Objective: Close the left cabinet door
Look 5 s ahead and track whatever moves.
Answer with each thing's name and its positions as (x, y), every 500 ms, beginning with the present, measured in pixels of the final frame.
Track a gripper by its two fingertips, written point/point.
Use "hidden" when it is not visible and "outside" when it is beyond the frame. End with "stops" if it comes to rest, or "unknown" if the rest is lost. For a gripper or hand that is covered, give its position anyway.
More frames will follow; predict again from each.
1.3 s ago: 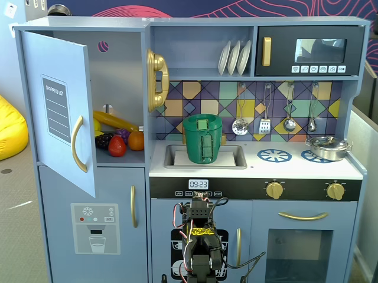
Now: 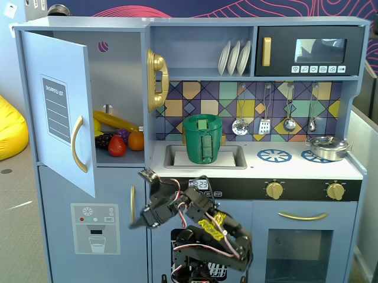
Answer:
blue cabinet door with shopping list: (61, 110) (61, 110) (61, 110) (68, 106) (80, 100) (85, 97) stops
gripper: (141, 230)/(141, 230) (90, 197)/(90, 197) (58, 175)/(58, 175) (67, 167)/(67, 167) (98, 149)/(98, 149) (129, 134)/(128, 134) (125, 158)/(125, 158) (193, 209)/(193, 209) (208, 253)/(208, 253) (208, 262)/(208, 262) (208, 262)/(207, 262)

